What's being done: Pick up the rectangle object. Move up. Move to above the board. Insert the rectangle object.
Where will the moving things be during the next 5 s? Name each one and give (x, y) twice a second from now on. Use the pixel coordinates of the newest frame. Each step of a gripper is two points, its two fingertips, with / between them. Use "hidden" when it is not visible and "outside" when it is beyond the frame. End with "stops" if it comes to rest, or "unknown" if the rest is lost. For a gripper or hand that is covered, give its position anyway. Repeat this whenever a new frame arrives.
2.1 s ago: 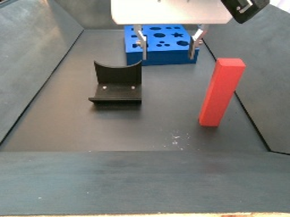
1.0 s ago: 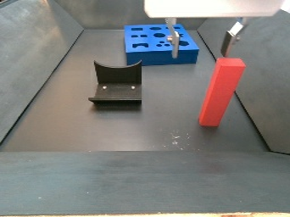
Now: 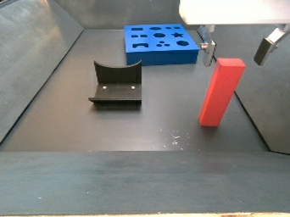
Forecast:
gripper: (210, 64)/(255, 63) (211, 72)/(255, 72) (221, 80)/(240, 79) stops

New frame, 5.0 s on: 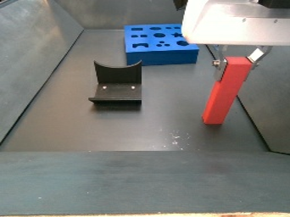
red rectangular block: (227, 89) (235, 80) (246, 64) (253, 48) (232, 31) (201, 17) (174, 5) hidden hidden (144, 5) (144, 7)
gripper: (220, 78)/(238, 78) (229, 67)/(249, 68) (239, 50)/(261, 51) (249, 30)/(272, 31) outside outside outside outside outside outside outside

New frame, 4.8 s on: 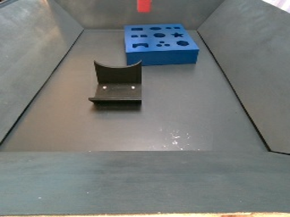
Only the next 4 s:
red rectangular block: (144, 6) (145, 8) (138, 10) (137, 12) (137, 13) (139, 15) stops
gripper: outside outside outside outside outside outside (135, 0)/(145, 1) (134, 2)/(145, 2) (134, 6)/(144, 6)

